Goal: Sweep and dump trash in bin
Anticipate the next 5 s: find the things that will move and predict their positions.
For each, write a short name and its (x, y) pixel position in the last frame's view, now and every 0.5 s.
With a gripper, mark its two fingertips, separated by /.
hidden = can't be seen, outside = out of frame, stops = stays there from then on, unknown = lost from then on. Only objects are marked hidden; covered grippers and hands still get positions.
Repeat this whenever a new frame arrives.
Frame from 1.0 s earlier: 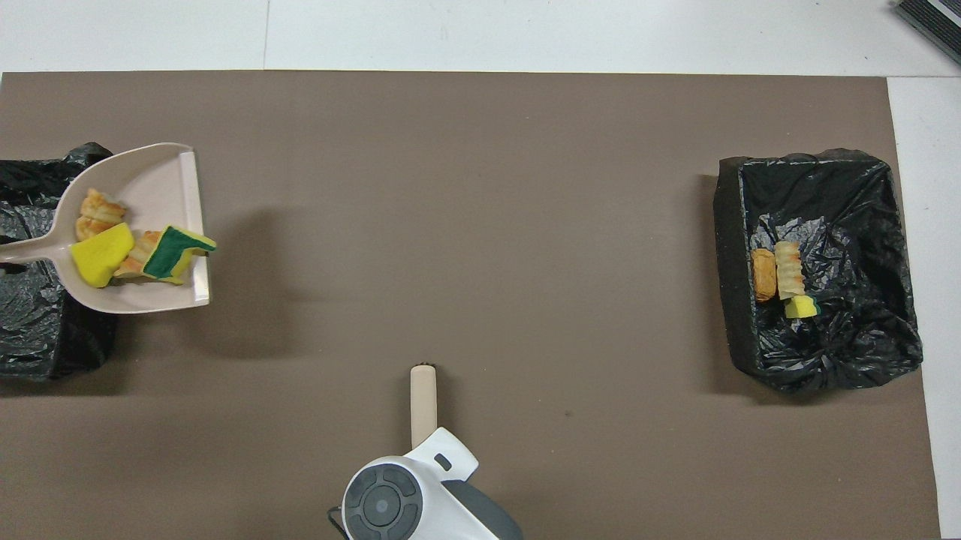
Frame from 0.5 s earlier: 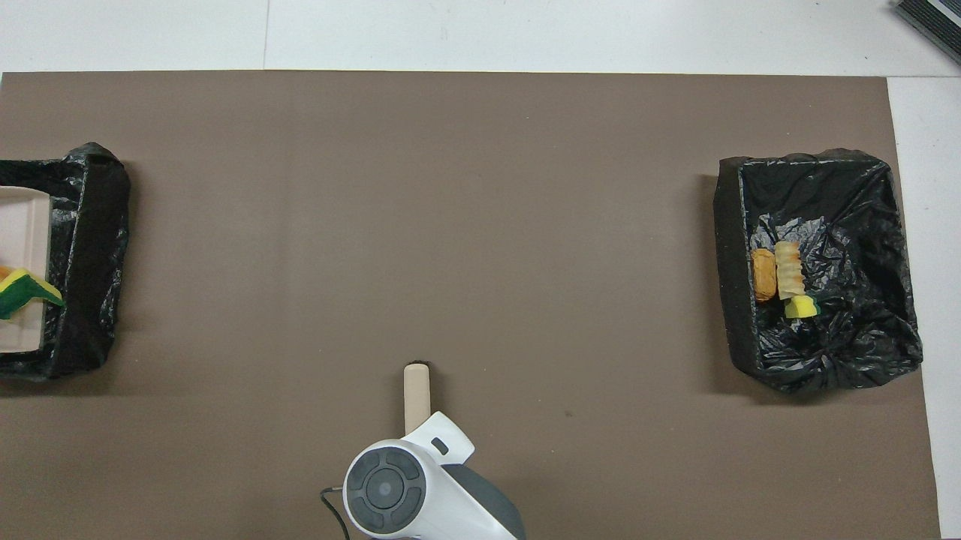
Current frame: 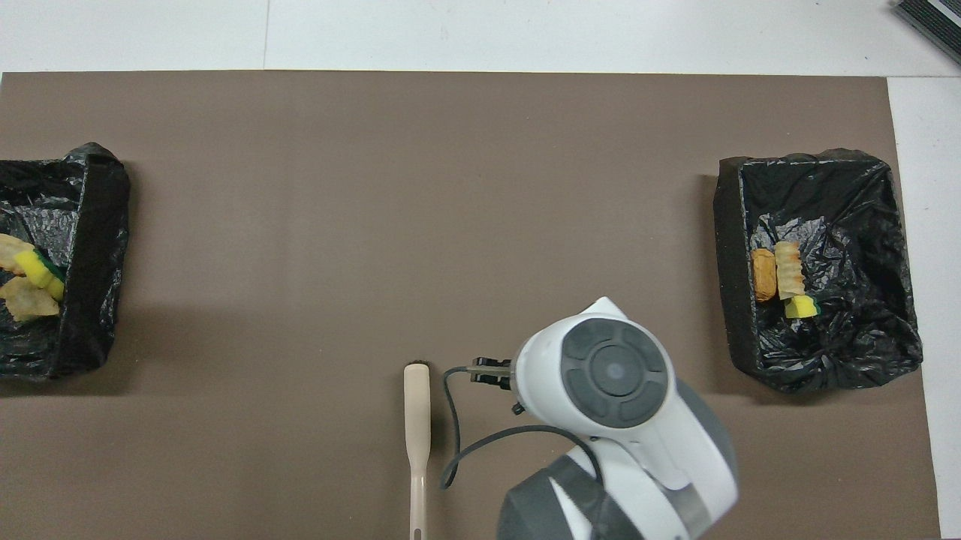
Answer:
beige dustpan: hidden hidden hidden (65, 208) (156, 192) (263, 175) (353, 185) (412, 208) stops
robot's left gripper: outside outside outside outside (58, 198)/(57, 174) (234, 232)/(218, 217) (365, 256)/(345, 252) (409, 283)/(387, 280) (380, 251)/(321, 248) (262, 215)/(195, 216) (99, 227)/(23, 233)
robot's right gripper: (553, 382)/(494, 375) (694, 311)/(620, 299) (759, 293)/(673, 287) (814, 250)/(728, 239) (832, 246)/(746, 235) (848, 263)/(763, 255) stops

